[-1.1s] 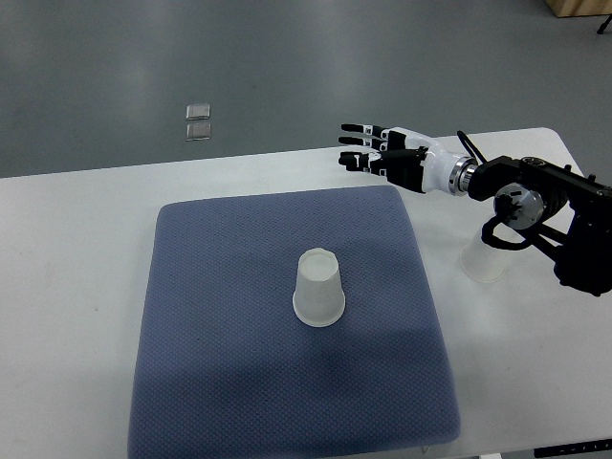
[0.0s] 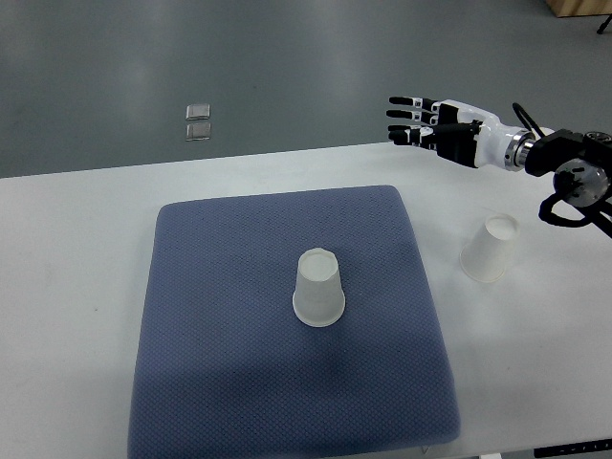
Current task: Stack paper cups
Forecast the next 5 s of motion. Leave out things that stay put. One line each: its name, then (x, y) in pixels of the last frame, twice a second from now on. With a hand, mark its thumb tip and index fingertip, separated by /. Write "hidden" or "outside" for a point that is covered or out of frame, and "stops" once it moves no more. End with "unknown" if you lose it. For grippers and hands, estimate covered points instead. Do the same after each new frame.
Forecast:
white paper cup: (490, 249) (490, 249) (490, 249) (490, 249) (490, 249) (489, 247) (484, 211) (407, 202) (345, 212) (324, 238) (325, 249)
black and white robot hand: (420, 139)/(389, 99) (478, 163)/(444, 111) (536, 186)/(498, 123) (518, 240)/(477, 182) (501, 263)/(461, 208) (498, 255)/(469, 222) (492, 221)/(469, 193) (423, 210)/(387, 183) (366, 220)/(321, 196) (344, 244)/(298, 224) (347, 247)/(295, 220)

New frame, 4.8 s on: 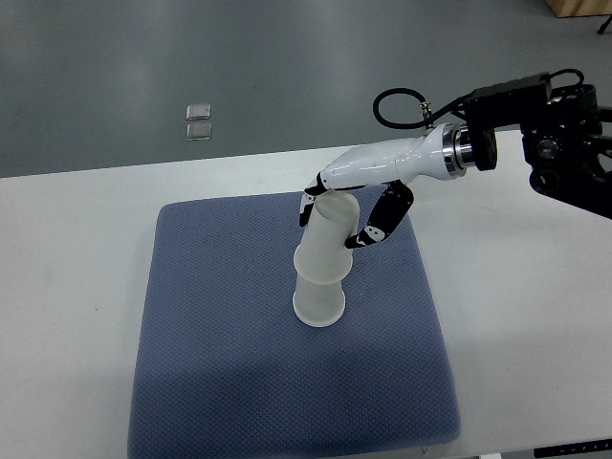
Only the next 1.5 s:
white paper cup: (327, 238) (322, 266) (318, 282) (318, 282)
black and white robot hand: (345, 245)/(301, 225) (351, 251)/(287, 214) (350, 237)/(295, 185) (344, 210)/(319, 151)

